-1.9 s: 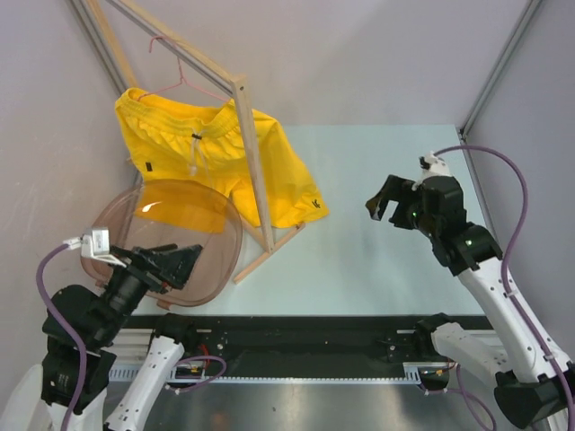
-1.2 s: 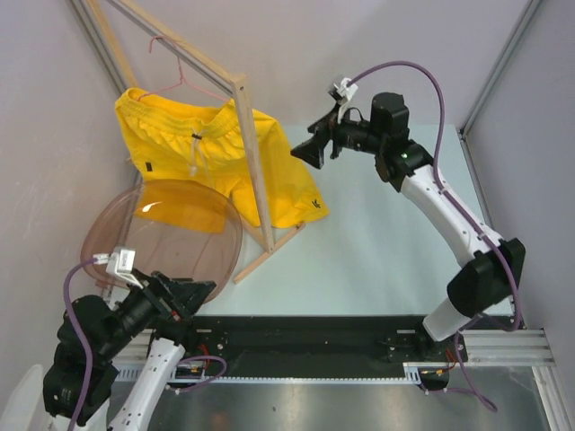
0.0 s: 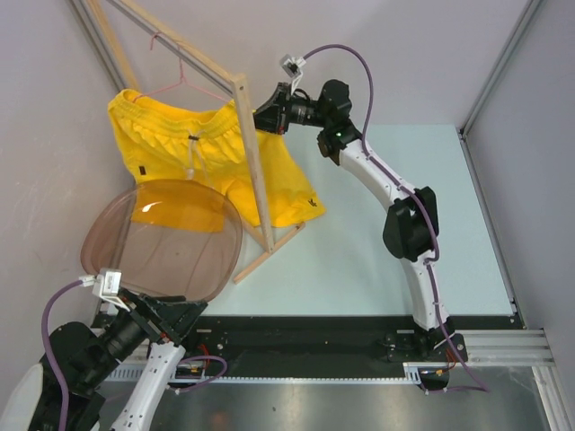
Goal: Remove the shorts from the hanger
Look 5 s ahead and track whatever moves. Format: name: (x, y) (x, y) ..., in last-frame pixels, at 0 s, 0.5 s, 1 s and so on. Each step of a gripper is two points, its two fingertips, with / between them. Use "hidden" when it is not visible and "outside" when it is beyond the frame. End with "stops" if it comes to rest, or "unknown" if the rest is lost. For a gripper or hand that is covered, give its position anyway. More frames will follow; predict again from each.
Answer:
yellow shorts: (212, 165) (203, 152) (266, 149) (324, 154) (308, 173) (288, 186) (291, 189) (293, 190) (299, 194) (303, 196) (303, 197)
pink wire hanger: (187, 92) (189, 59) (269, 53) (332, 65) (256, 122) (232, 150) (232, 155) (240, 160) (250, 158) stops
robot's left gripper: (185, 297)/(204, 300) (188, 296)/(206, 299) (191, 294)/(207, 299) (212, 234)/(225, 227) (206, 195)/(214, 177) (221, 170)/(225, 156) (238, 160)/(244, 144) (245, 151)/(245, 151) (257, 151)/(257, 151) (263, 153)/(263, 153) (263, 154)/(263, 154)
robot's right gripper: (243, 122)/(243, 121) (244, 102)/(244, 102) (321, 92)/(321, 93) (358, 98)/(359, 98) (282, 155)/(284, 154) (261, 175)/(262, 175) (258, 186)/(259, 185) (264, 191)/(265, 190) (266, 184)/(285, 176) (268, 178)/(275, 175) (264, 180)/(275, 176)

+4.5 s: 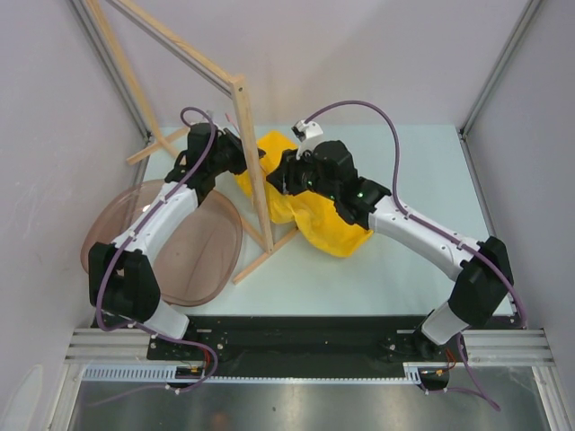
yellow shorts: (303, 197) (304, 197) (304, 198) (303, 199) (307, 203) (309, 206) stops
pink wire hanger: (253, 159) (254, 160) (254, 160) (256, 163) (258, 162) (259, 163) (257, 169) (254, 174) stops
robot's left gripper: (263, 153)/(263, 153) (263, 154)/(263, 154) (263, 155)/(263, 155) (262, 156)/(262, 156) (258, 141)/(258, 141) (266, 141)/(266, 141) (269, 162)/(269, 162) (263, 154)/(263, 154) (263, 155)/(263, 155) (264, 158)/(264, 158) (267, 160)/(267, 160)
robot's right gripper: (268, 178)/(275, 175) (264, 180)/(275, 176) (270, 178)/(271, 178) (274, 184)/(274, 184) (308, 221)/(308, 221) (313, 224)/(313, 224) (303, 198)/(303, 198) (312, 186)/(312, 186) (298, 190)/(310, 188) (283, 212)/(307, 198) (275, 233)/(296, 213)

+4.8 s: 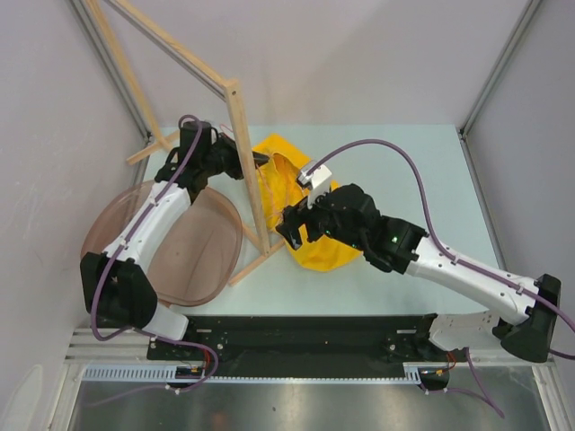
pink wire hanger: (256, 174) (257, 174) (258, 173) (261, 178) (311, 162) (330, 137) (314, 129) (301, 128) (284, 133) (264, 134) (230, 121)
wooden clothes rack: (197, 134) (197, 134) (197, 134) (197, 134) (196, 141) (204, 160) (201, 162) (200, 163) (202, 160) (209, 151) (211, 152)
robot's left gripper: (267, 158)/(267, 158) (268, 162)/(268, 162) (273, 164)/(273, 164) (271, 165)/(273, 159) (259, 182)/(271, 166) (215, 207)/(234, 196) (202, 218)/(207, 215) (237, 275)/(237, 275) (256, 271)/(256, 271) (264, 259)/(264, 259) (247, 271)/(247, 271)
robot's right gripper: (277, 227)/(301, 207) (279, 220)/(295, 206) (278, 206)/(284, 201) (289, 200)/(289, 200) (355, 183)/(355, 183) (378, 153)/(378, 153) (361, 145)/(361, 145) (352, 144)/(352, 144) (334, 152)/(334, 152) (316, 149)/(316, 149) (291, 137)/(291, 137)

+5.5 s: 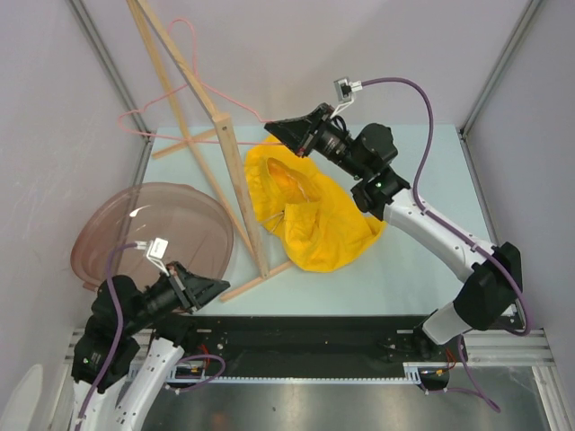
yellow shorts: (308, 207) (308, 207) (308, 207) (308, 207) (307, 207) (303, 205) (301, 200) (293, 203) (268, 216) (267, 219) (259, 218)
pink wire hanger: (196, 101) (191, 101) (198, 99) (174, 109) (187, 106) (175, 108) (189, 100) (180, 107) (191, 98) (174, 109) (181, 106)
robot's left gripper: (228, 282)/(228, 282) (194, 279)/(206, 279) (174, 280)/(197, 281) (179, 278)/(202, 278) (187, 277)/(209, 278) (186, 279)/(207, 277) (201, 270)/(219, 254) (230, 244)/(248, 226) (239, 224)/(255, 209) (244, 211)/(251, 203) (234, 198)/(234, 198)
robot's right gripper: (267, 124)/(267, 124) (252, 131)/(252, 131) (252, 139)/(259, 137) (289, 155)/(310, 153) (303, 207)/(330, 207) (283, 233)/(309, 223) (290, 216)/(291, 216) (262, 199)/(263, 199) (245, 202)/(246, 202) (247, 203)/(247, 203) (262, 186)/(272, 197)

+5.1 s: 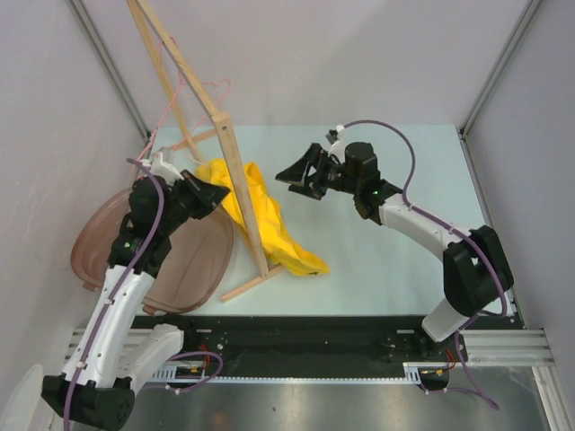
yellow shorts: (257, 218) (222, 205) (159, 225) (174, 251) (173, 248) (170, 241) (175, 243) (175, 239) (173, 239) stops
robot's left gripper: (226, 189)/(226, 189) (180, 168)/(180, 168) (109, 176)/(109, 176) (142, 208)/(142, 208) (108, 204)/(108, 204) (136, 184)/(136, 184) (131, 220)/(136, 214) (122, 234)/(142, 205) (136, 193)/(160, 174) (208, 220)/(228, 226) (239, 267)/(249, 273)
robot's right gripper: (277, 177)/(289, 188) (301, 183)/(320, 190) (306, 187)/(327, 192) (307, 195)/(328, 200) (307, 197)/(329, 202) (308, 197)/(329, 201) (308, 198)/(329, 203) (308, 200)/(329, 205) (307, 202)/(330, 206) (323, 206)/(348, 209) (360, 250)/(380, 252)

